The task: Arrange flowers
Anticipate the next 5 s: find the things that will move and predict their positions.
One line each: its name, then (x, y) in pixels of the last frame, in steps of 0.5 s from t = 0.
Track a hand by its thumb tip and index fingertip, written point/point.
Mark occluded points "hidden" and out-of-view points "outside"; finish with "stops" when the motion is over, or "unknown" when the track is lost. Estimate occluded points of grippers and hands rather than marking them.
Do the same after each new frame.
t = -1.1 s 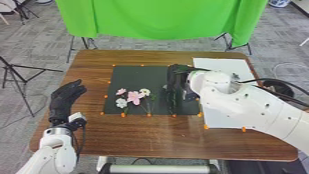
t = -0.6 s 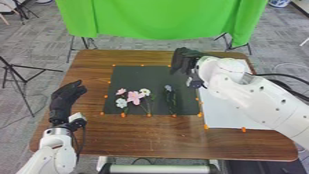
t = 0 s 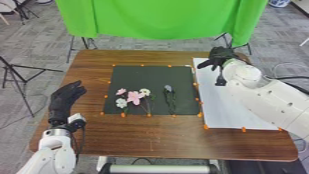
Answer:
right robot hand: (198, 67)/(210, 60) (214, 75)/(225, 69) (208, 79)/(216, 74) (201, 84)/(207, 80) (195, 88)/(197, 85) (186, 94)/(190, 93) (182, 96)/(185, 95) (179, 95)/(184, 91) (179, 90)/(185, 83) (196, 64)/(199, 60) (249, 26)/(230, 34)

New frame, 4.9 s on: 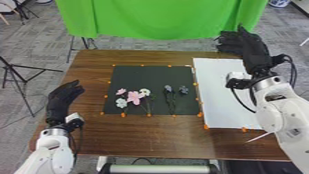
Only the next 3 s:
left robot hand: (78, 81)/(84, 90) (63, 77)/(70, 88) (55, 72)/(63, 83) (49, 68)/(58, 76) (49, 67)/(60, 77) (50, 68)/(63, 79) (51, 69)/(66, 82)
right robot hand: (240, 26)/(221, 33) (284, 28)/(267, 38) (289, 37)/(276, 45) (285, 47)/(275, 54) (281, 51)/(270, 58) (277, 53)/(264, 62) (273, 56)/(258, 66)

